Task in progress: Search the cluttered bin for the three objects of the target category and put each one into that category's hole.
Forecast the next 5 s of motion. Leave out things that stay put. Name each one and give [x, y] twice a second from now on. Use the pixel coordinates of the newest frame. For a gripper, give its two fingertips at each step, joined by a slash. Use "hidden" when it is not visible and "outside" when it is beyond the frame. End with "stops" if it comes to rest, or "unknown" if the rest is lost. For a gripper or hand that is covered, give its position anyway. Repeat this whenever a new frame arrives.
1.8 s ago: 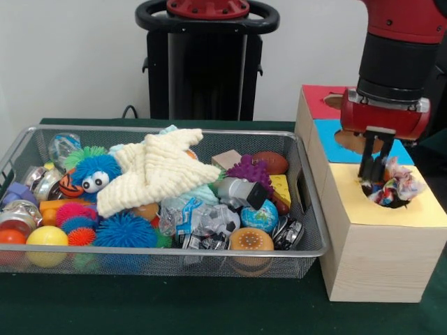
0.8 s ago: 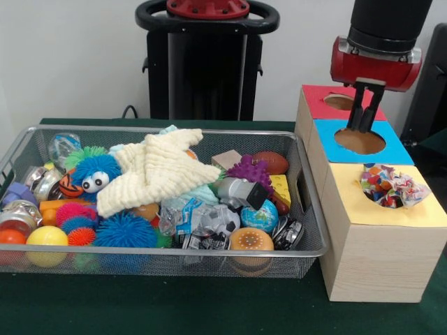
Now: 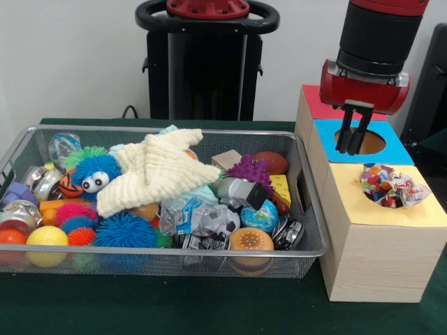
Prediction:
gripper: [342, 149]/[342, 149] [338, 154]/[338, 154] [343, 155]/[343, 155] [350, 156]/[350, 156] [361, 157]/[361, 157] [371, 158]/[371, 158] [375, 160]/[375, 160] [376, 171]/[376, 171] [378, 172]/[378, 172] stops

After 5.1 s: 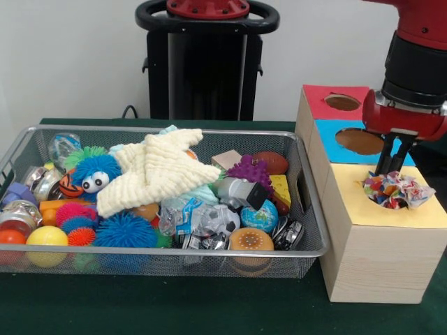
gripper: [380, 175]/[380, 175] [381, 176]/[381, 176] [381, 177]/[381, 177] [381, 178]/[381, 178] [372, 181]/[372, 181] [377, 173]/[377, 173] [381, 165]/[381, 165] [381, 160]/[381, 160] [380, 148]/[380, 148] [393, 164]/[393, 164] [412, 185]/[412, 185]

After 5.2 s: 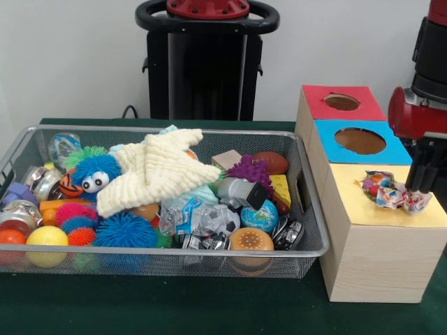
crumpled colorful paper: [395, 193] [395, 193] [395, 193] [386, 195] stops
gripper: [413, 188]/[413, 188] [411, 190]/[411, 190] [400, 189]/[400, 189] [365, 187]/[365, 187] [357, 186]/[357, 186] [357, 186]/[357, 186] [354, 172]/[354, 172] [345, 148]/[345, 148] [351, 145]/[351, 145] [359, 152]/[359, 152] [356, 167]/[356, 167]

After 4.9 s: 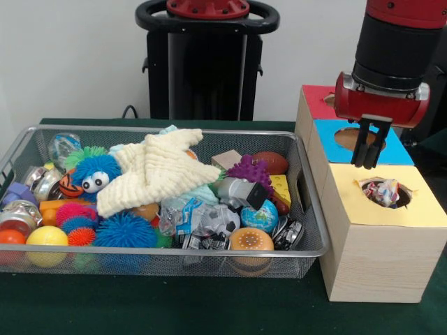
crumpled colorful paper: [382, 194] [382, 194] [382, 194] [383, 194] [384, 194] [386, 194] [390, 195] [393, 196] [393, 198] [393, 205] [392, 208]
gripper: [357, 161]/[357, 161] [354, 181]/[354, 181] [352, 193]/[352, 193] [355, 194]/[355, 194] [358, 195]/[358, 195] [361, 196]/[361, 196] [367, 195]/[367, 195] [379, 196]/[379, 196] [379, 198]/[379, 198] [374, 206]/[374, 206] [369, 223]/[369, 223]

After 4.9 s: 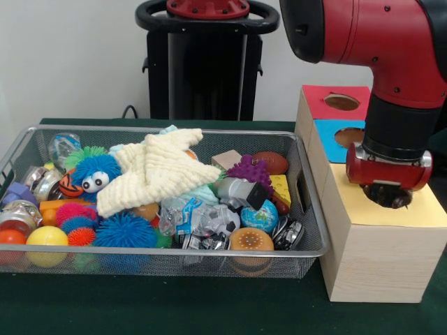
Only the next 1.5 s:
gripper: [369, 223]/[369, 223] [369, 223]/[369, 223] [377, 202]/[377, 202] [390, 164]/[390, 164]

